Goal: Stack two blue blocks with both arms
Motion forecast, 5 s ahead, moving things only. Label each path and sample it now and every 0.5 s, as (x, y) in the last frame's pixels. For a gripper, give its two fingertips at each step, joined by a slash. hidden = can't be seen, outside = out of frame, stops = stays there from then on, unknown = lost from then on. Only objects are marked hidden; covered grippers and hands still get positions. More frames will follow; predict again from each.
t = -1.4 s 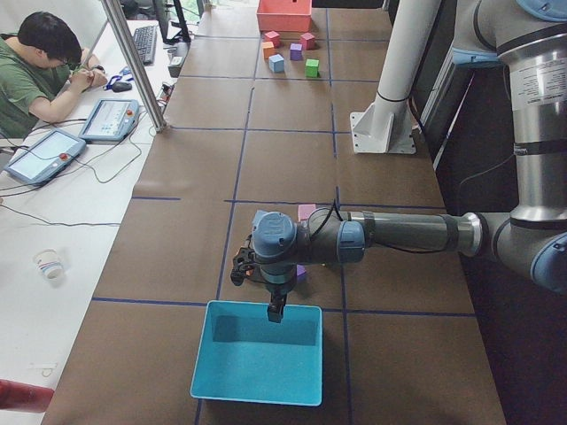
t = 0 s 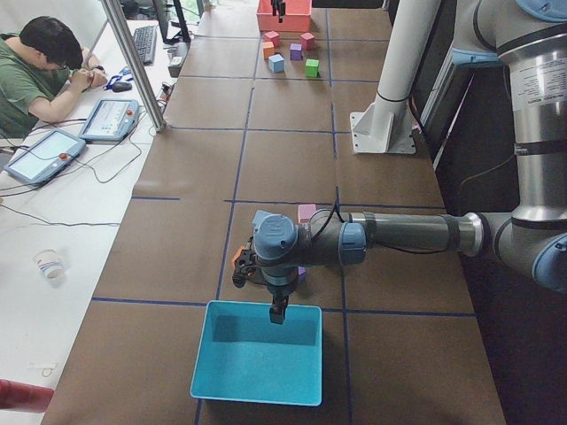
light blue block: (276, 63) (276, 63) (276, 63) (275, 67) (273, 76) (270, 85) (268, 96) (267, 110) (267, 124) stops
robot's right gripper: (278, 33)/(271, 27) (279, 53)/(272, 45) (282, 60)/(275, 52) (282, 65)/(276, 57) (279, 67)/(275, 62) (272, 79)/(271, 74) (269, 109)/(270, 103) (268, 124)/(271, 117) (267, 129)/(271, 118) (258, 116)/(262, 105) (253, 72)/(253, 62)

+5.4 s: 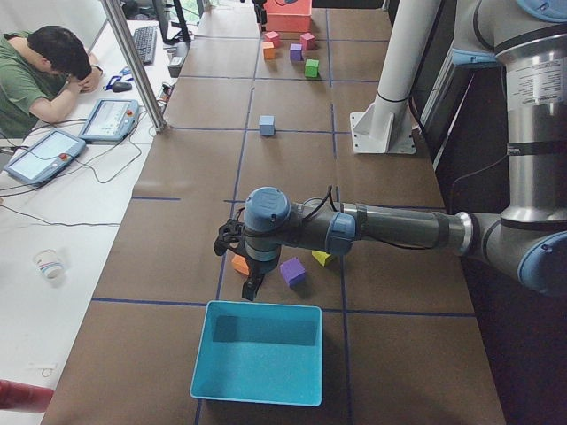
light blue block: hidden hidden (264, 222) (264, 222) (264, 222) (264, 222) (263, 220) (260, 205) (259, 166) (260, 121) (264, 112)
robot's left gripper: (254, 295)/(268, 266) (245, 280)/(257, 250) (246, 246)/(257, 220) (247, 231)/(258, 209) (255, 229)/(264, 209) (261, 231)/(269, 211) (264, 234)/(271, 216) (263, 220)/(268, 210) (257, 173)/(260, 163) (262, 129)/(263, 121) (269, 118)/(270, 110)
robot's right gripper: (262, 34)/(258, 26) (286, 7)/(280, 0) (299, 3)/outside stops

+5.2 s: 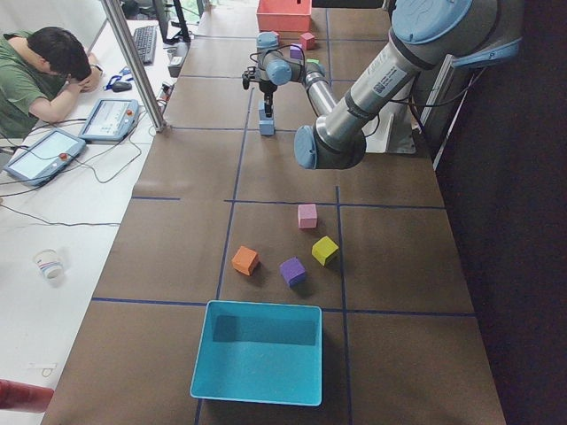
robot's left gripper: (270, 117)/(270, 110) (269, 120)/(270, 112) (268, 122)/(270, 109) (265, 115)/(266, 101) (258, 129)/(262, 114) (246, 178)/(258, 160) (242, 259)/(259, 235) (265, 324)/(276, 293) (266, 332)/(272, 298) stops

